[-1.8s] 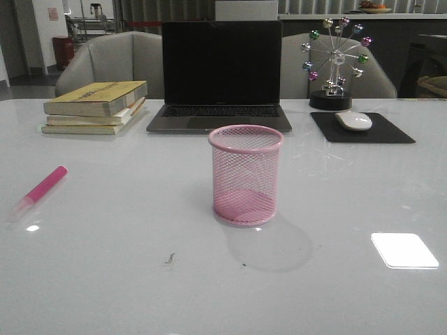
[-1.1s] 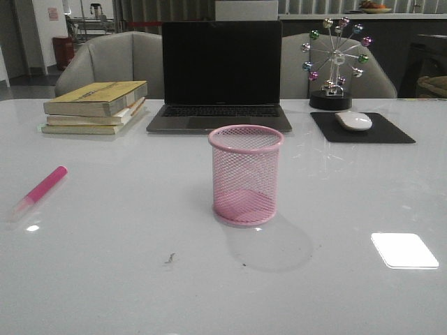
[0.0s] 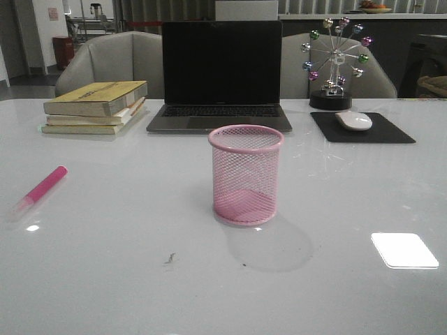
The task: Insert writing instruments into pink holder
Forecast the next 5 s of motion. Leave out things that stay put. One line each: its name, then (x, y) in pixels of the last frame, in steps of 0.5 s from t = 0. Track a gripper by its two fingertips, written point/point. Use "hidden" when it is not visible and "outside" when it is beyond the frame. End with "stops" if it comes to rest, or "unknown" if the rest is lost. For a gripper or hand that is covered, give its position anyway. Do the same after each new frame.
green highlighter pen: hidden hidden hidden hidden hidden hidden hidden hidden (271, 29) (249, 134) (244, 160)
robot's right gripper: outside outside outside outside outside outside outside (387, 18)/(411, 19) outside (231, 104)/(251, 101) (257, 68)/(292, 63)

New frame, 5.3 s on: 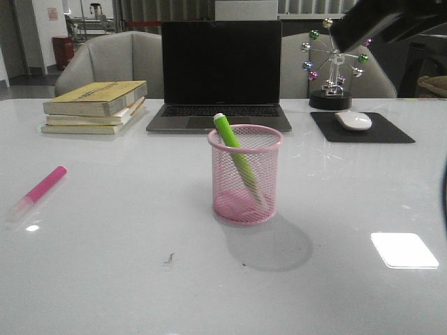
pink highlighter pen: (38, 193) (38, 193) (38, 193) (38, 193) (38, 193) (31, 194) (23, 189) (44, 101) (168, 48) (242, 74) (246, 112)
robot's left gripper: outside outside outside (15, 144)/(50, 145) (40, 172)/(70, 174) (44, 178)/(69, 180) (44, 173)/(57, 174) (46, 62)/(61, 62) outside (239, 43)/(255, 42) (242, 74)/(260, 75)
robot's right gripper: (361, 36)/(403, 30) outside outside stops

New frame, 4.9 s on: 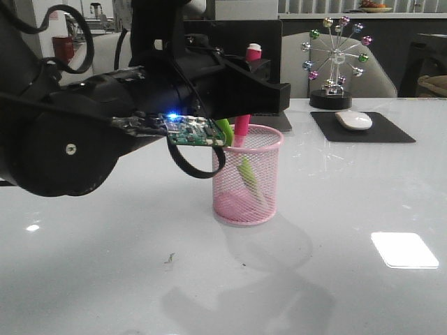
pink highlighter pen: (245, 100) (252, 164) stops
robot's left gripper: (242, 74)/(257, 75) (238, 75)/(266, 76) (205, 25)/(237, 27) outside outside stops

